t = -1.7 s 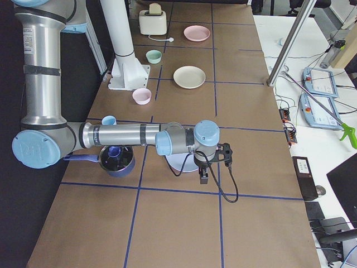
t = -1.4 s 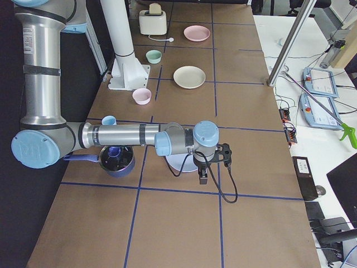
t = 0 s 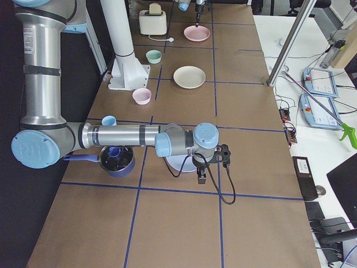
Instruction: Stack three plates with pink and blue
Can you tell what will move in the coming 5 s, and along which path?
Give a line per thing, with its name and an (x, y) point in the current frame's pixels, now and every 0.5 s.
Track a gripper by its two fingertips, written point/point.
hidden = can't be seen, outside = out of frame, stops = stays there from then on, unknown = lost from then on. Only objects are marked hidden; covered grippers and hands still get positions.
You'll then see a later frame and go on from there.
pink plate: (197, 33) (199, 39) (200, 45) (201, 53) (193, 69) (190, 76) stops
blue plate: (186, 154) (186, 154) (186, 154) (186, 154) (186, 154) (186, 154) (186, 154) (186, 154) (186, 154) (188, 148) (192, 129)
robot's left gripper: (196, 27)/(195, 28) (197, 29)/(197, 30) (203, 32)/(203, 32) (200, 49)/(200, 49) (193, 60)/(193, 60) (194, 58)/(192, 59) (196, 52)/(195, 53) (196, 51)/(195, 52) stops
robot's right gripper: (199, 161)/(200, 180) (198, 161)/(199, 180) (198, 158)/(199, 177) (199, 156)/(201, 175) (199, 155)/(200, 174) (198, 154)/(200, 172) (191, 163)/(192, 180) (191, 166)/(190, 180) (188, 165)/(188, 176) (186, 167)/(186, 172) (185, 165)/(185, 166)

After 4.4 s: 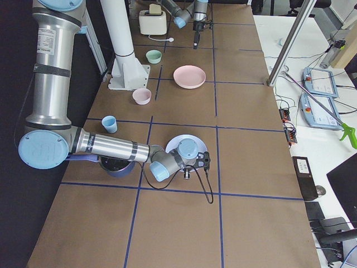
blue plate: (186, 154) (191, 135) (195, 116) (195, 94) (192, 72) (191, 73) stops
robot's left gripper: (195, 50)/(194, 50) (195, 49)/(194, 50) (195, 48)/(194, 49) (196, 47)/(194, 47) (196, 47)/(195, 47) (196, 47)/(195, 47) (202, 42)/(201, 42) (214, 20)/(211, 24) outside/(213, 2) outside/(208, 1) outside/(202, 2)
robot's right gripper: (187, 167)/(187, 173) (186, 168)/(186, 169) (192, 143)/(192, 144) (196, 104)/(196, 105) (190, 84)/(189, 84) (188, 81)/(187, 84) (199, 87)/(196, 99) (208, 127)/(209, 142) (207, 158)/(212, 176) (203, 167)/(208, 187) (200, 165)/(205, 185)

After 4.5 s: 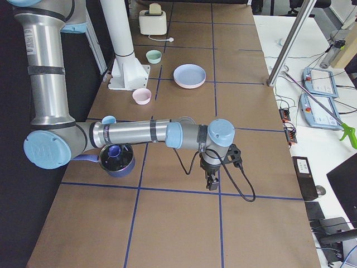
robot's left gripper: outside/(208, 1) outside/(202, 2) outside/(197, 2) stops
robot's right gripper: (203, 167)/(209, 187) (200, 166)/(205, 185) (199, 168)/(203, 188) (195, 172)/(199, 192) (194, 172)/(198, 192) (194, 168)/(198, 188) (194, 167)/(197, 187) (195, 167)/(198, 186) (195, 167)/(198, 186) stops

